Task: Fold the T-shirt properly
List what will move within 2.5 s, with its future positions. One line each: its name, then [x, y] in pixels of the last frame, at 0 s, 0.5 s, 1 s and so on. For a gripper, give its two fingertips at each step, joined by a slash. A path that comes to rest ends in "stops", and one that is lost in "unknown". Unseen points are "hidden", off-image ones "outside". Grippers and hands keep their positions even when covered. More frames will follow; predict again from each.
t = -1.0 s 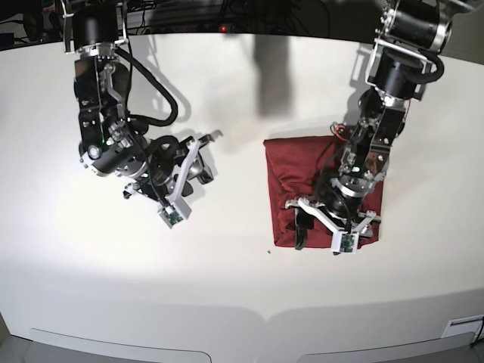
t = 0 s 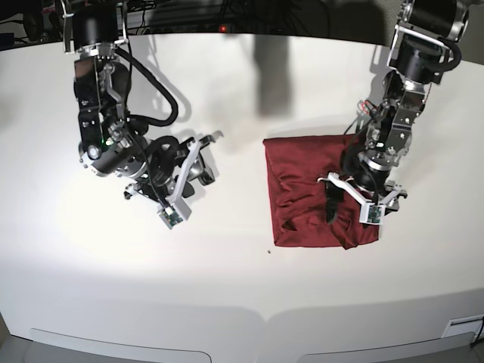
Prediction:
robot's left gripper: [357, 223]/[327, 216] [364, 258]/[333, 254] [396, 280]/[365, 270] [442, 208]/[406, 199] [471, 87]/[436, 76] outside
robot's right gripper: [216, 187]/[199, 199] [216, 186]/[199, 199] [217, 205]/[200, 219] [147, 156]/[126, 169] [85, 24]/[65, 33] outside

